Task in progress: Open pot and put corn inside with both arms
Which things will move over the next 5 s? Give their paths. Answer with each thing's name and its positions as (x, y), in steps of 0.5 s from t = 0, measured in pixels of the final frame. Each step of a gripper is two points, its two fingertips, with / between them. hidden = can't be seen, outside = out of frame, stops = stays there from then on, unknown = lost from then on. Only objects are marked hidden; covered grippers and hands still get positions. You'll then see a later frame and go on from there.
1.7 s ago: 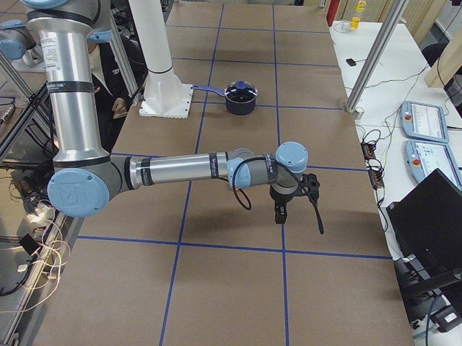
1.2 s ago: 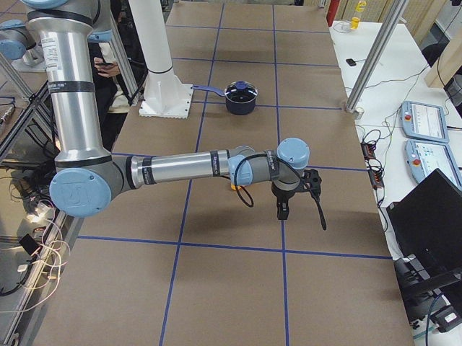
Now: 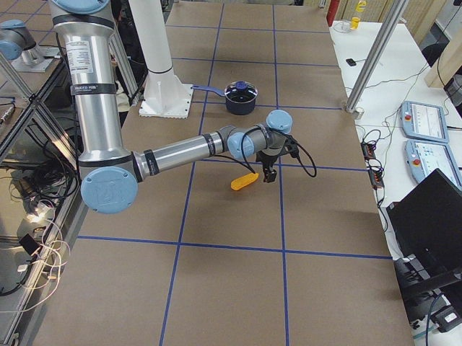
yellow corn cob: (245, 181) (245, 181) (245, 181) (244, 182) (243, 182) (243, 183) (246, 176) (251, 165) (255, 153) (257, 149) (258, 148)
robot's left gripper: outside (253, 3)/(254, 8) (251, 14)/(252, 19) (248, 20)/(250, 26) (246, 27)/(248, 33) (246, 29)/(247, 35) (247, 39)/(250, 46) (247, 55)/(251, 62) (246, 68)/(251, 76) (245, 77)/(249, 86) (243, 81)/(247, 90)
robot's right gripper: (258, 162)/(265, 180) (250, 162)/(259, 179) (249, 174)/(259, 189) (249, 175)/(258, 190) (248, 175)/(255, 188) (248, 178)/(252, 185) (249, 173)/(252, 179) (257, 156)/(261, 162) (262, 145)/(265, 151) stops

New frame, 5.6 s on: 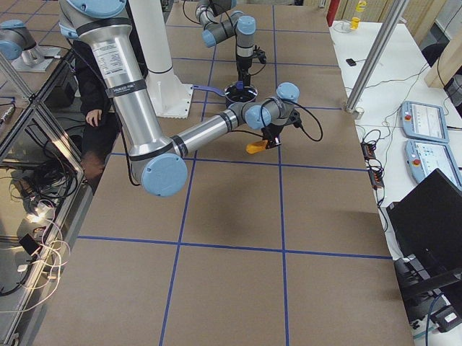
yellow corn cob: (258, 146) (259, 145) (260, 144) (260, 136) (259, 116) (258, 98) (252, 88) (248, 90) (244, 92) (242, 95) (241, 98)
glass lid with blue knob: (240, 91) (240, 89) (239, 88) (239, 81) (239, 63) (240, 47) (243, 41) (245, 40) stops
robot's left gripper: (241, 82)/(245, 91) (238, 83)/(242, 92) (238, 85)/(241, 92) (234, 73)/(236, 79) (233, 51)/(232, 57) (239, 40)/(237, 46) (244, 34)/(242, 39) stops
robot's right gripper: (264, 142)/(267, 148) (264, 142)/(267, 148) (264, 141)/(267, 147) (267, 133)/(270, 139) (269, 111)/(271, 117) (265, 94)/(266, 100) (259, 85)/(260, 91) (251, 83)/(252, 88) (248, 89)/(249, 94) (248, 91)/(249, 95) (254, 81)/(256, 93)

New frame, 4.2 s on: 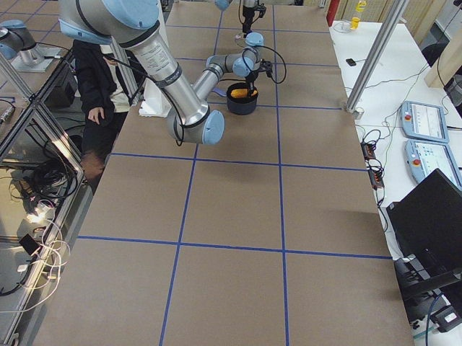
robot's left gripper: (248, 33)/(245, 38) (248, 33)/(245, 37) (247, 34)/(245, 38) (249, 37)/(246, 42) (251, 40)/(248, 45) (251, 40)/(249, 45) (255, 32)/(252, 38) (262, 12)/(258, 17) outside/(259, 1) outside outside
robot's right gripper: (248, 91)/(249, 96) (249, 88)/(250, 95) (258, 79)/(260, 92) (264, 84)/(267, 98) (264, 86)/(267, 101) (266, 87)/(269, 101) (276, 97)/(280, 112) (287, 118)/(293, 135) (290, 144)/(297, 162) (288, 162)/(294, 182) (290, 176)/(294, 197)

